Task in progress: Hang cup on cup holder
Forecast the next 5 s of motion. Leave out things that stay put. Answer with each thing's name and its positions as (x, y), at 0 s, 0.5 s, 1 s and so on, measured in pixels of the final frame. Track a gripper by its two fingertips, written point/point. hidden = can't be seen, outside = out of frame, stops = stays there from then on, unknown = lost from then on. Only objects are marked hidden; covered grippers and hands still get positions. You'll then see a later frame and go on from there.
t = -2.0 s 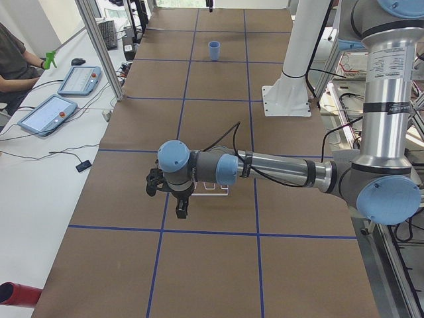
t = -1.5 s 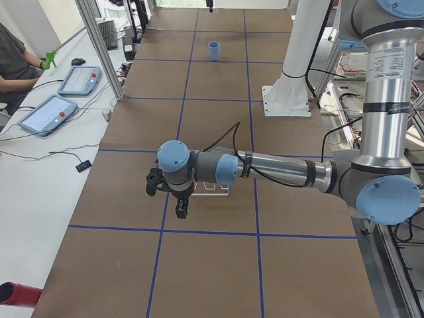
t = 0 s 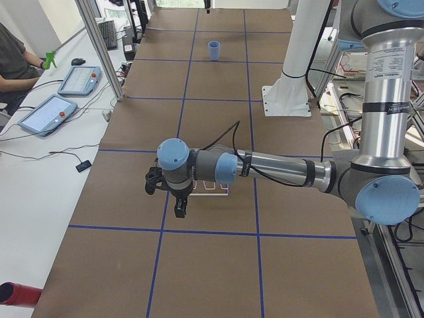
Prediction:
light blue cup: (214, 51) (214, 51) (214, 51) (214, 51) (214, 51) (214, 51) (213, 46) (207, 46) (203, 46) (209, 50) (214, 53)
robot's left gripper: (183, 213)/(187, 190) (183, 212)/(187, 189) (183, 211)/(187, 189) (183, 211)/(187, 188) (183, 211)/(187, 188) (183, 211)/(187, 189) (183, 210)/(187, 188) (179, 193)/(186, 172) (179, 157)/(185, 138) (184, 119)/(187, 101) (198, 98)/(197, 80)
robot's right gripper: (207, 13)/(204, 8) (208, 22)/(207, 18) (211, 35)/(210, 31) (213, 41)/(212, 36) (215, 46)/(213, 41) (214, 46)/(213, 45) (211, 40)/(211, 40) (207, 38)/(207, 38) (203, 41)/(203, 41) (208, 48)/(208, 48) (214, 51)/(214, 51)

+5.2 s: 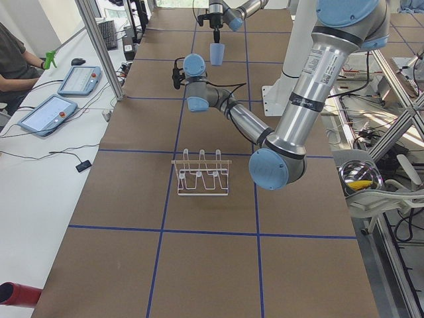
light blue cup: (217, 54) (215, 47) (214, 40) (219, 38) (224, 35) stops
robot's left gripper: (199, 95)/(198, 77) (204, 81)/(201, 63) (210, 68)/(205, 51) (215, 60)/(208, 43) (217, 54)/(208, 38) (220, 52)/(211, 37) (223, 52)/(213, 37) (226, 52)/(216, 37) (227, 51)/(217, 37) stops
robot's right gripper: (216, 51)/(216, 51) (218, 47)/(218, 47) (215, 40)/(215, 41) (216, 36)/(217, 37) (226, 37)/(226, 38) (227, 38)/(227, 38) (225, 39)/(225, 39) (225, 41)/(226, 41) (225, 41)/(226, 42) (225, 40)/(226, 43) (222, 30)/(227, 44)

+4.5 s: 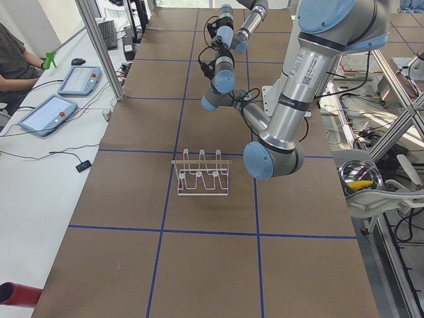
light blue cup: (225, 36) (225, 36) (209, 37) (187, 54) (173, 81) (168, 105) (169, 119) (177, 125) (184, 131) (184, 136) (182, 141)
robot's left gripper: (227, 49)/(219, 38) (227, 48)/(220, 37) (214, 48)/(207, 36) (191, 63)/(185, 49) (169, 96)/(168, 79) (161, 113)/(162, 97) (171, 127)/(173, 112) (182, 130)/(184, 117) (182, 132)/(186, 121) (176, 137)/(180, 126) (177, 142)/(181, 132)
robot's right gripper: (225, 40)/(226, 43) (222, 30)/(227, 44) (213, 22)/(215, 37) (199, 27)/(197, 37) (189, 28)/(186, 32) (184, 24)/(181, 23) (184, 21)/(181, 16) (185, 15)/(182, 10) (192, 13)/(189, 7) stops

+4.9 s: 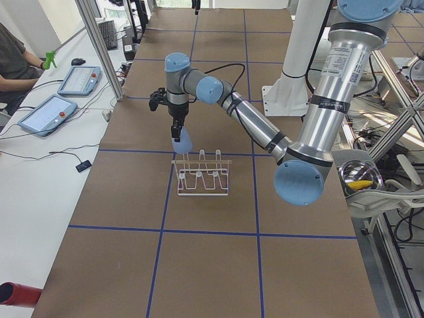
light blue cup: (182, 140) (183, 145) (185, 149) (185, 153) (186, 156) (187, 157) hidden hidden hidden hidden hidden
robot's left gripper: (177, 142)/(181, 131) (180, 144)/(183, 134) (181, 150)/(184, 139) (179, 156)/(183, 145) (179, 155)/(184, 141) (178, 155)/(185, 139) (166, 187)/(176, 169) (165, 214)/(175, 193) (164, 214)/(174, 193) stops
robot's right gripper: (195, 14)/(192, 8) (195, 15)/(192, 9) (195, 15)/(192, 10) (195, 15)/(192, 10) (195, 15)/(192, 10) (195, 15)/(192, 9) (195, 15)/(192, 9) (196, 14)/(193, 8) (199, 13)/(196, 7) (203, 10)/(200, 4) (208, 8)/(205, 2)

